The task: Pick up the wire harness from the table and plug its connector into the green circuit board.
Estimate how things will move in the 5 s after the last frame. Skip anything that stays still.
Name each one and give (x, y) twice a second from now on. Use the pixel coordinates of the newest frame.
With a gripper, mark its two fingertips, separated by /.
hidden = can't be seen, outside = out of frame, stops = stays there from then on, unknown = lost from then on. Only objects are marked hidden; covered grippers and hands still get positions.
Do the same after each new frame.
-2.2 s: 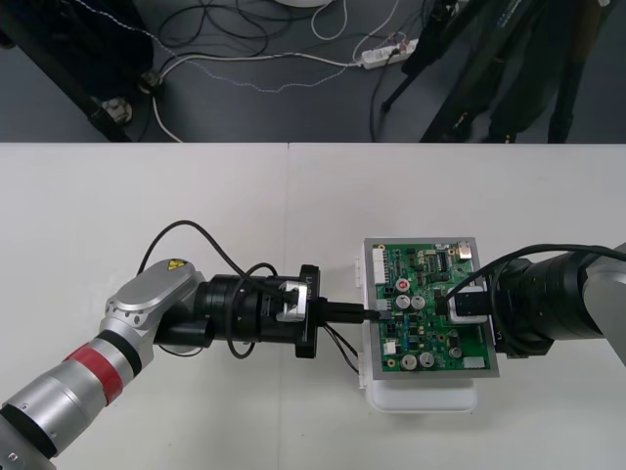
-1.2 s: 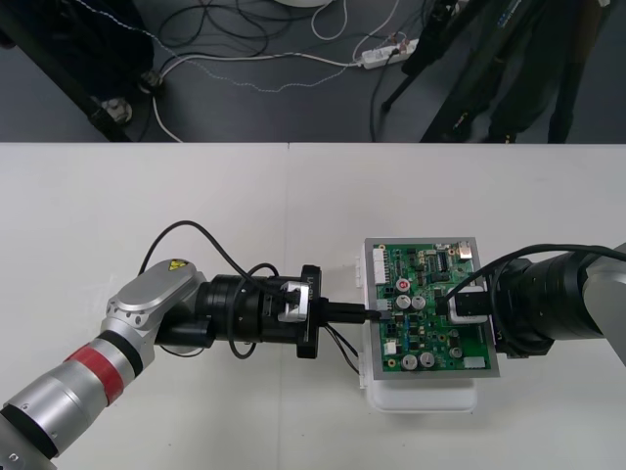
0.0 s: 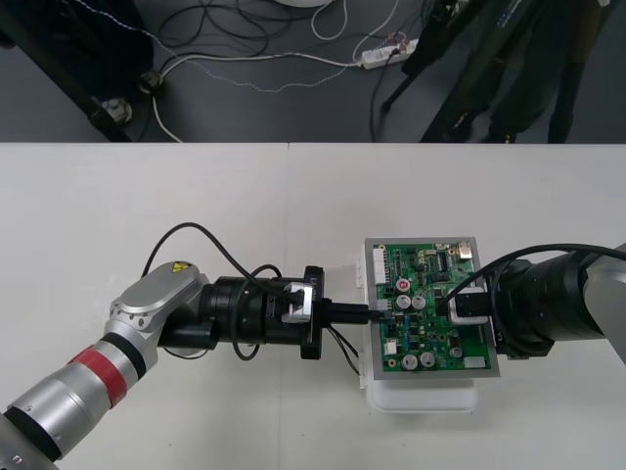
robot's left gripper: (365, 317)/(365, 315) (365, 319)/(365, 311) (331, 319)/(331, 281) (247, 293)/(249, 247) (189, 225)/(191, 168) (161, 179)/(163, 121) (150, 162)/(152, 102) (144, 150)/(146, 93) stops
robot's right gripper: (487, 344)/(476, 282) (488, 344)/(476, 282) (489, 344)/(478, 282) (510, 346)/(494, 284) (526, 313)/(508, 247) (521, 278)/(503, 207) (531, 259)/(508, 182) (535, 262)/(506, 183) (537, 283)/(500, 188) (538, 288)/(500, 193) (538, 289)/(500, 194)

